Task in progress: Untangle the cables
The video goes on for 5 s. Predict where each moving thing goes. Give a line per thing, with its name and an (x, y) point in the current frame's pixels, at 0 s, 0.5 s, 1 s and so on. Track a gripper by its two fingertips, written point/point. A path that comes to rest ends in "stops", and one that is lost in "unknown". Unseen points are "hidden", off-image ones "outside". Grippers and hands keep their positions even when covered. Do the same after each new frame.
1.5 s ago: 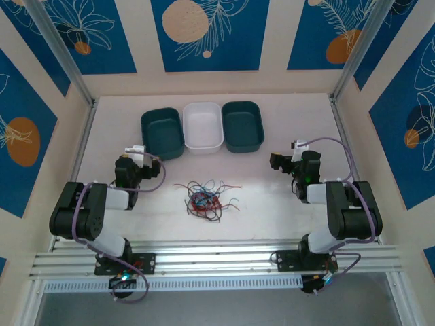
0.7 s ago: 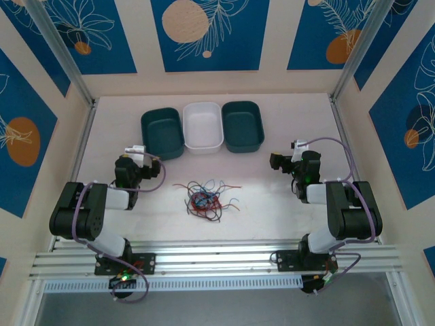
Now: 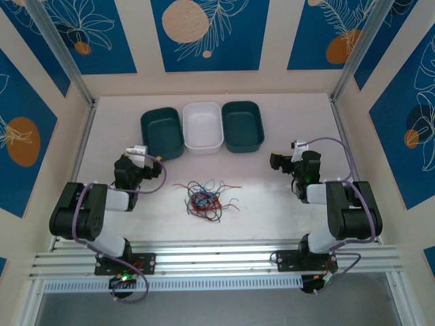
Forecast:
blue cable: (203, 196) (203, 196) (203, 196) (203, 196) (203, 196) (205, 196) (206, 187) (210, 175) (211, 155) (213, 140) (225, 113)
blue cable: (210, 202) (210, 202) (210, 202) (210, 202) (210, 202) (210, 202) (207, 194) (204, 190) (205, 203) (214, 200) (217, 200)
red cable: (203, 200) (203, 200) (203, 200) (203, 200) (203, 200) (203, 200) (200, 195) (199, 191) stops
red cable: (209, 202) (209, 202) (209, 202) (209, 202) (209, 202) (209, 202) (207, 196) (206, 190) (208, 189) stops
black cable: (204, 202) (204, 202) (204, 202) (204, 202) (204, 202) (204, 202) (201, 196) (200, 192) stops
robot's left gripper: (134, 154)/(157, 158) (129, 154)/(153, 157) (122, 160)/(145, 157) (169, 181)/(190, 183) (183, 189)/(198, 190) (186, 186)/(195, 187) (185, 178)/(185, 178) (179, 178)/(179, 178) (179, 181)/(180, 181) stops
robot's right gripper: (276, 154)/(297, 154) (283, 146)/(306, 148) (271, 148)/(295, 152) (239, 172)/(255, 173) (221, 188)/(233, 189) (217, 182)/(221, 183) (223, 170)/(223, 170) (226, 148)/(226, 148) (234, 123)/(234, 123) (239, 108)/(239, 108) (253, 72)/(253, 72)

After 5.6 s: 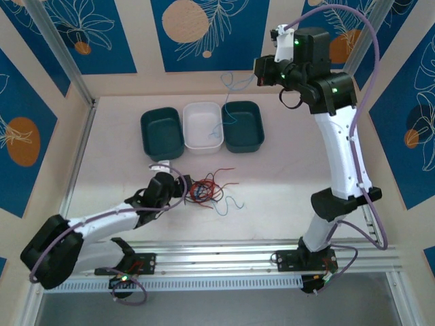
blue cable: (230, 102) (238, 92) (241, 103) (238, 116) (241, 129) stops
blue cable: (217, 200) (217, 200) (217, 200) (217, 200) (217, 200) (217, 200) (217, 200) (217, 200) (217, 200) (219, 187) (222, 170)
red cable: (199, 190) (199, 190) (199, 190) (199, 190) (199, 190) (199, 190) (199, 190) (199, 190) (199, 190) (205, 186) (213, 181)
red cable: (208, 187) (208, 187) (208, 187) (208, 187) (208, 187) (208, 187) (208, 187) (208, 187) (208, 187) (213, 187) (220, 187)
black cable: (199, 190) (199, 190) (199, 190) (199, 190) (199, 190) (199, 190) (199, 190) (199, 190) (199, 190) (205, 188) (212, 185)
robot's left gripper: (168, 179)/(185, 177) (153, 176)/(176, 172) (140, 184)/(163, 179) (134, 186)/(158, 180) (135, 187)/(159, 181) (146, 187)/(170, 182) (159, 186)/(182, 181) (161, 184)/(183, 178) (162, 185)/(183, 178) (164, 184)/(186, 178) (177, 179)/(197, 177)
robot's right gripper: (257, 64)/(257, 64) (253, 67)/(253, 67) (253, 76)/(253, 76) (252, 96)/(252, 96) (252, 123)/(257, 123) (253, 135)/(260, 135) (229, 179)/(237, 178) (225, 208)/(237, 208) (227, 208)/(227, 208) (228, 171)/(228, 171) (228, 143)/(228, 143)

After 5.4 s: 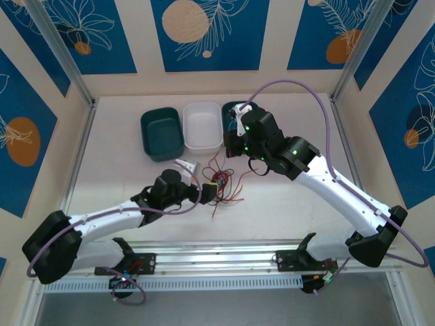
blue cable: (225, 156) (226, 151) (227, 143) (235, 131) (244, 118) (253, 106) (253, 106) (250, 108) (247, 113) (245, 124) (244, 131)
black cable: (217, 183) (219, 181) (219, 181) (217, 180) (215, 179) (213, 177) stops
robot's left gripper: (197, 176)/(216, 185) (211, 170)/(230, 180) (212, 173)/(228, 177) (208, 182)/(222, 183) (204, 183)/(216, 182) (198, 184)/(213, 182) (187, 182)/(208, 181) (165, 183)/(188, 180) (154, 186)/(177, 183) stops
robot's right gripper: (227, 135)/(227, 135) (225, 133)/(225, 133) (227, 127)/(227, 127) (233, 112)/(233, 112) (245, 92)/(245, 92) (267, 61)/(267, 61) (270, 53)/(271, 53) (264, 49)/(264, 49) (257, 65)/(257, 65) (249, 93)/(249, 93) (243, 116)/(243, 116)

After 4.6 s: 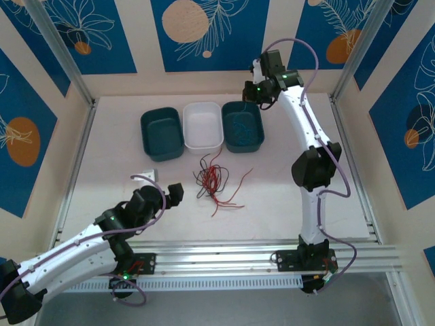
blue cable: (245, 126) (244, 132) stops
red cable: (213, 177) (213, 177) (213, 177) (213, 177) (213, 177) (213, 177) (213, 177) (213, 177) (205, 178) (203, 179) (201, 179)
red cable: (221, 190) (221, 190) (221, 190) (221, 190) (221, 190) (221, 190) (221, 190) (221, 190) (215, 191) stops
black cable: (211, 178) (211, 178) (211, 178) (211, 178) (211, 178) (211, 178) (211, 178) (210, 179) (199, 181) (196, 182) (195, 182)
robot's left gripper: (153, 187)/(177, 184) (153, 187)/(177, 184) (153, 188)/(177, 185) (155, 189)/(179, 186) (160, 189)/(183, 187) (176, 179)/(200, 179) (193, 167)/(216, 169) (200, 177)/(210, 177) (182, 194)/(189, 194) (170, 191)/(185, 188) (162, 189)/(185, 184)
robot's right gripper: (246, 98)/(246, 98) (243, 118)/(243, 118) (244, 124)/(247, 125) (244, 127)/(256, 129) (250, 137)/(272, 140) (256, 154)/(279, 159) (258, 156)/(280, 163) (252, 156)/(274, 163) (231, 171)/(249, 173) (219, 178)/(232, 179) (209, 179)/(215, 179)

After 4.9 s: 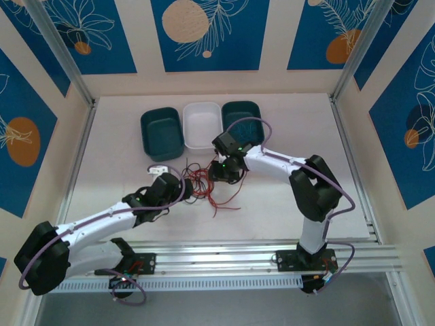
red cable: (202, 179) (197, 180) (193, 182) (190, 183) (190, 183) (190, 181) (190, 174) (190, 168) (189, 166) stops
red cable: (213, 191) (209, 192) (205, 193) (203, 194) (203, 194) (204, 193) (205, 189) stops
black cable: (196, 182) (192, 183) (188, 184) stops
robot's left gripper: (163, 189)/(186, 183) (154, 191)/(177, 183) (149, 192)/(172, 184) (149, 193)/(172, 185) (152, 194)/(175, 186) (152, 194)/(175, 186) (154, 195)/(176, 187) (164, 187)/(186, 182) (156, 170)/(170, 165) (168, 173)/(178, 171) (175, 164)/(175, 164)
robot's right gripper: (213, 179)/(219, 180) (191, 184)/(194, 184) (196, 178)/(205, 177) (206, 177)/(211, 177) (200, 179)/(205, 179) (200, 179)/(202, 179) (204, 174)/(204, 174) (203, 157)/(203, 157) (204, 160)/(205, 160) (201, 159)/(201, 159) (205, 161)/(210, 159)

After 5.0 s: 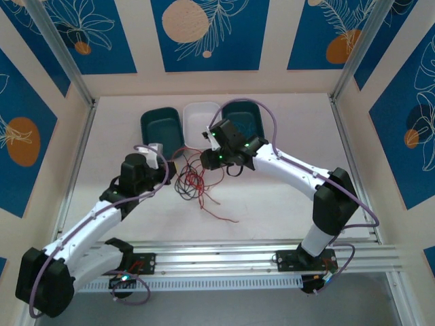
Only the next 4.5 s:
red cable: (188, 163) (190, 160) (187, 156) (185, 153) (184, 137) (193, 113) (199, 110) (203, 122) (205, 130) (205, 133)
robot's left gripper: (175, 164)/(175, 164) (179, 160)/(180, 160) (178, 157)/(178, 157) (175, 155)/(175, 155) (165, 129)/(165, 129) (179, 100)/(180, 100) (193, 107)/(193, 107) (199, 121)/(200, 121) (196, 128)/(201, 127) (191, 124)/(204, 123)
robot's right gripper: (205, 161)/(210, 159) (205, 161)/(217, 158) (203, 156)/(211, 153) (202, 161)/(210, 159) (207, 162)/(219, 160) (222, 153)/(243, 151) (231, 154)/(255, 154) (236, 157)/(260, 158) stops

